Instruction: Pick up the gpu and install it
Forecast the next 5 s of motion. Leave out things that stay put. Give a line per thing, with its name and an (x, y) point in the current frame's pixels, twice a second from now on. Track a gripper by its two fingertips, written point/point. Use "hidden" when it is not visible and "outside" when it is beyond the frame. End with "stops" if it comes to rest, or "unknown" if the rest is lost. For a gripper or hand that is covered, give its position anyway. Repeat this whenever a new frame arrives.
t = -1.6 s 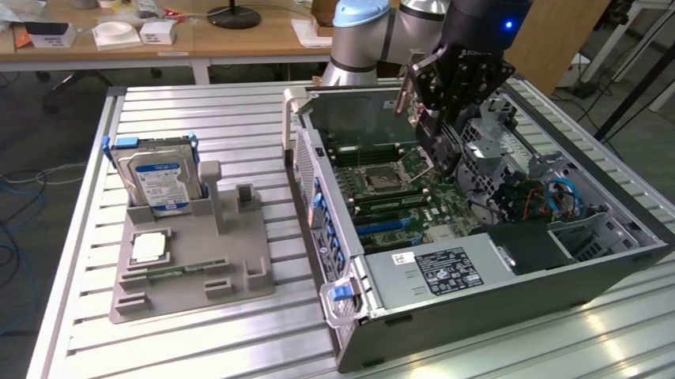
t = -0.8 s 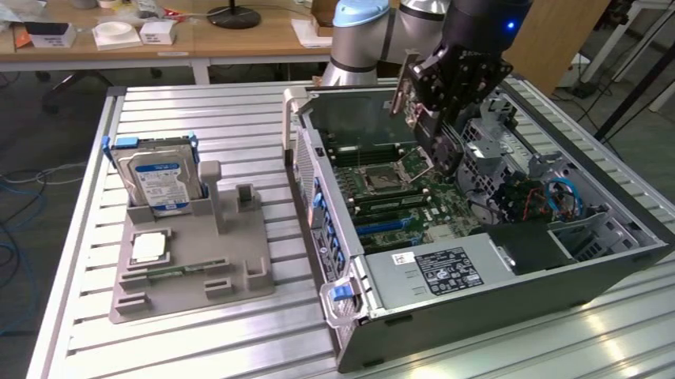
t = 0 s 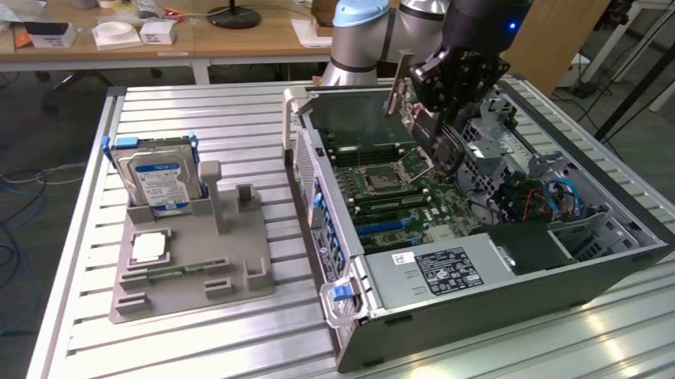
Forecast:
graphics card: (427, 126) (425, 127) (423, 127) (421, 127) (419, 127) (417, 128) (416, 128) (414, 130) stops

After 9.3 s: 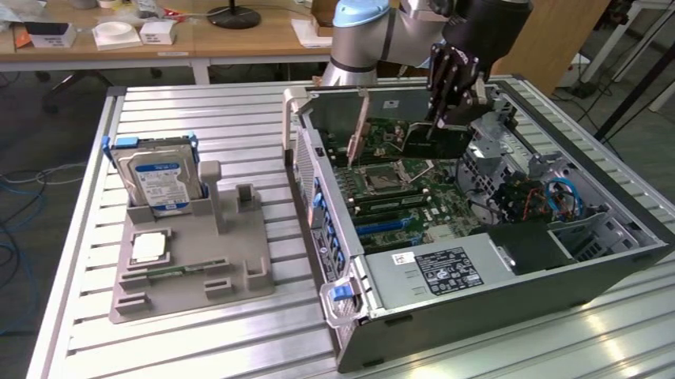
graphics card: (408, 140) (408, 142) (408, 143) (407, 145) (405, 150) (404, 154) (404, 157) (403, 159) (402, 164) (400, 168) (398, 173)
gripper: (430, 130)/(433, 138) (429, 131)/(434, 139) (429, 131)/(434, 139) (429, 134)/(433, 142) (426, 139)/(431, 147) (424, 144)/(430, 152) (424, 144)/(429, 152) (423, 148)/(429, 156) (425, 155)/(430, 163) (423, 161)/(429, 169) (420, 163)/(425, 171)

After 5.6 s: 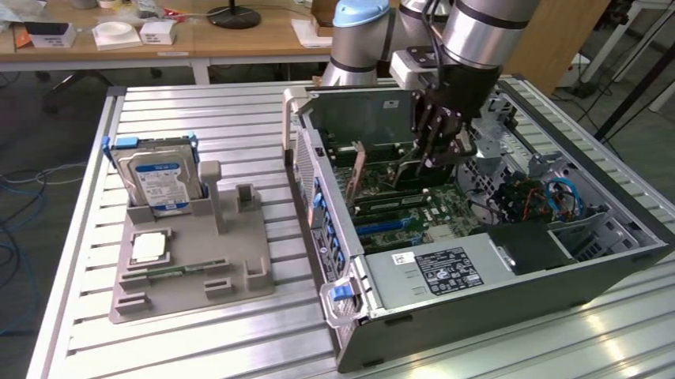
graphics card: (397, 178) (397, 178) (396, 179) (395, 183) (394, 186) (392, 189) (391, 192) (389, 194) (387, 196) stops
gripper: (417, 166)/(422, 174) (417, 166)/(422, 174) (417, 168)/(421, 176) (417, 172)/(421, 180) (416, 175)/(420, 183) (414, 179)/(418, 187) (411, 182)/(415, 190) (409, 183)/(414, 191) (407, 185)/(411, 193) (407, 192)/(411, 200) (407, 192)/(411, 200)

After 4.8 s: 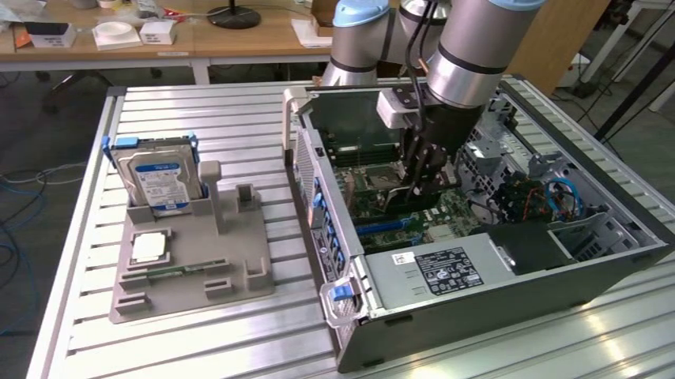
graphics card: (387, 201) (387, 201) (387, 202) (386, 204) (378, 208) (378, 209) stops
gripper: (407, 192)/(411, 200) (407, 192)/(411, 200) (406, 192)/(411, 200) (405, 195)/(410, 203) (401, 196)/(405, 204) (394, 201)/(398, 209) stops

